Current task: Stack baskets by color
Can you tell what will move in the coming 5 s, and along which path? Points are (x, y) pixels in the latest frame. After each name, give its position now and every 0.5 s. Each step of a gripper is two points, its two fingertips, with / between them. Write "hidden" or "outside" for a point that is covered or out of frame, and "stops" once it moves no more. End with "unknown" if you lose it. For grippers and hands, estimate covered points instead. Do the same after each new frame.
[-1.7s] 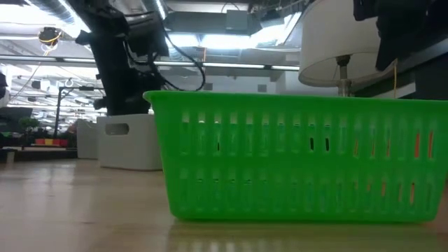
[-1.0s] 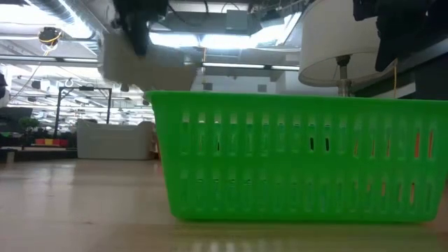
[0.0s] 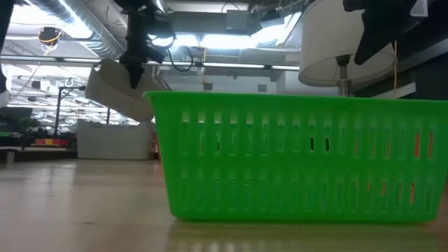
white plastic bin: (125, 90) (121, 95) (121, 101) (124, 108) (123, 120) (120, 134) stops
orange slotted basket: (395, 155) (395, 155) (395, 155) (395, 155) (395, 155) (395, 155) (395, 155) (395, 155) (306, 152) (258, 150) (241, 150)
robot's left gripper: (136, 86)/(136, 86) (134, 93)/(134, 93) (135, 108)/(135, 108) (138, 113)/(138, 113) (136, 113)/(136, 113) (138, 107)/(138, 107) (158, 97)/(159, 96) (155, 24)/(155, 22) (143, 4)/(144, 2) (148, 10)/(148, 8) (151, 15)/(151, 14)
robot's right gripper: (357, 62)/(358, 64) (351, 59)/(353, 61) (350, 59)/(352, 61) (350, 59)/(352, 61) (350, 59)/(352, 61) (350, 59)/(352, 61) (337, 52)/(339, 55) (366, 109)/(367, 110) (297, 168)/(299, 166) (220, 112)/(223, 114) (307, 97)/(309, 98)

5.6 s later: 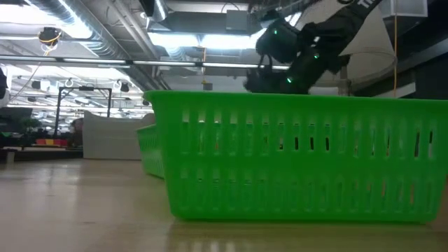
orange slotted basket: (224, 149) (224, 149) (224, 149) (224, 149) (224, 149) (222, 144) (213, 119) (204, 95) (190, 85) (188, 93) hidden
robot's left gripper: (153, 16)/(153, 14) (160, 16)/(161, 15) (196, 58)/(197, 56) (198, 122)/(200, 122) (194, 130)/(198, 129) (196, 132)/(200, 131) (194, 155)/(197, 155) (200, 111)/(200, 111) (197, 75)/(197, 75) (195, 93)/(195, 93) (196, 113)/(196, 113)
robot's right gripper: (244, 141)/(248, 143) (264, 101)/(265, 106) (316, 23)/(313, 31) outside/(340, 7) outside outside outside outside/(368, 4) (367, 8)/(362, 17) outside outside

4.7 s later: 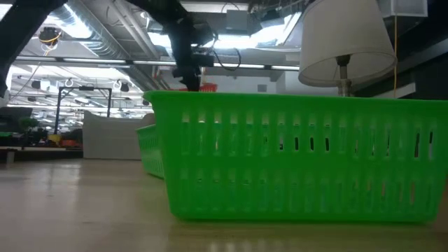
robot's left gripper: (198, 99)/(198, 99) (196, 114)/(196, 114) (196, 124)/(196, 124) (198, 127)/(198, 127) (199, 125)/(198, 126) (203, 109)/(202, 111) (207, 124)/(206, 126) (207, 128)/(206, 130) (195, 111)/(195, 111) (192, 140)/(191, 140) (191, 139)/(191, 140)

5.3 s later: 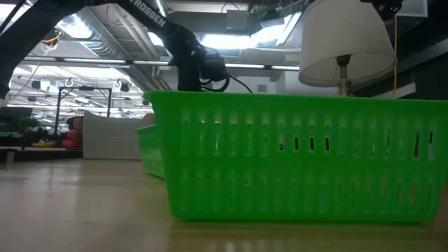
robot's left gripper: (195, 139)/(195, 139) (189, 125)/(189, 126) (127, 79)/(127, 78) (97, 78)/(95, 77) (118, 95)/(116, 94) (116, 74)/(115, 73) (117, 66)/(115, 65) stops
robot's right gripper: outside outside outside (342, 6)/(338, 12) (333, 2)/(329, 9) (329, 4)/(326, 11) (327, 5)/(324, 11) outside/(321, 6) (302, 8)/(300, 14) (256, 44)/(254, 49) (217, 97)/(216, 101)

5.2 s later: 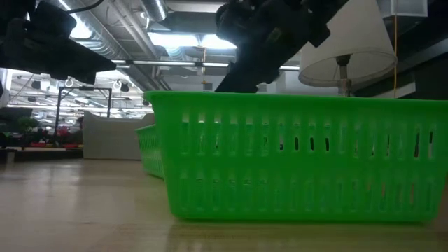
green slotted basket: (199, 153) (199, 153) (199, 153) (211, 151) hidden hidden hidden hidden hidden hidden hidden
robot's right gripper: (217, 97)/(214, 102) (235, 119)/(229, 120) (244, 129)/(238, 129) (251, 143)/(246, 142) (242, 117)/(241, 117) (248, 107)/(248, 107) (257, 123)/(257, 123) (260, 133)/(259, 132) (255, 129)/(255, 126) (261, 128)/(261, 125) (268, 53)/(264, 60)

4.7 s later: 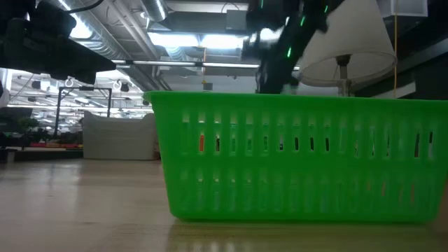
green slotted basket: (301, 157) (301, 157) (301, 157) (301, 157) (300, 136) (273, 120) (246, 104) (248, 118) (249, 133) (251, 148) (251, 148)
robot's right gripper: (253, 114)/(252, 113) (266, 43)/(261, 49) (263, 38)/(258, 54) (271, 112)/(264, 126) (277, 145)/(272, 147) (231, 63)/(231, 63) (253, 91)/(253, 91) (257, 113)/(257, 113) (256, 114)/(256, 113) (249, 109)/(250, 106) (225, 101)/(227, 105)

